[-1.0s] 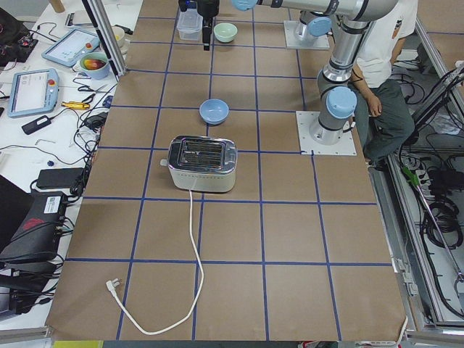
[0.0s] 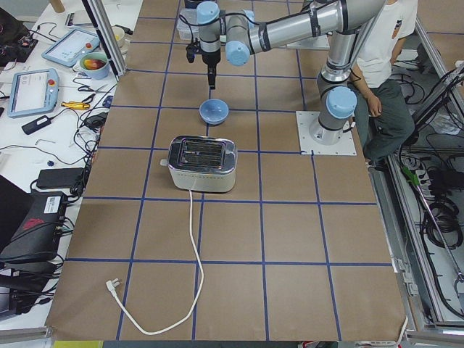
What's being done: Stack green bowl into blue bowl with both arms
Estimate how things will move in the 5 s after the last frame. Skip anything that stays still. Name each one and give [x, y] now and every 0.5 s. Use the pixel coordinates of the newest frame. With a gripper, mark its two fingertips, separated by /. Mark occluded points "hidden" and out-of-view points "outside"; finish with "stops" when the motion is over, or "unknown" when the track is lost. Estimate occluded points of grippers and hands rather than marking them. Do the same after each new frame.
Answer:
blue bowl: [214, 112] [215, 110] [216, 108] [217, 104] [218, 81] [218, 71] stops
green bowl: hidden hidden hidden [225, 32] hidden hidden hidden [225, 32] [224, 32] [217, 30] [214, 36]
left gripper: [212, 89]/[212, 85] [214, 92]/[214, 88] [216, 95]/[216, 92] [218, 96]/[218, 93] [218, 73]/[218, 70] [218, 63]/[218, 60] [217, 60]/[217, 56] [214, 56]/[214, 53] [206, 54]/[206, 50] stops
right gripper: outside outside outside outside outside outside outside [228, 28]/[229, 25] [226, 29]/[229, 27] [219, 27]/[221, 25] [216, 32]/[218, 30]

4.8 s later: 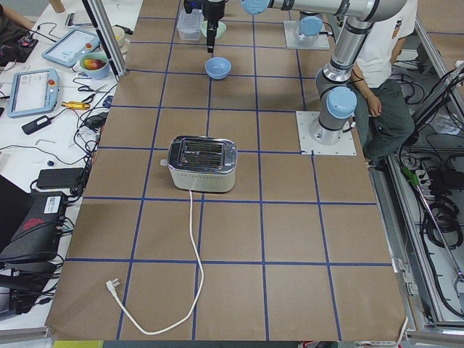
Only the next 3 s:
green bowl: [213, 29] [215, 46] [217, 62] stops
right gripper: [215, 25]/[217, 23] [217, 42]/[219, 39] [220, 58]/[220, 55] [217, 53]/[217, 50] [212, 45]/[213, 42] [209, 42]/[210, 39] [209, 41]/[210, 38]

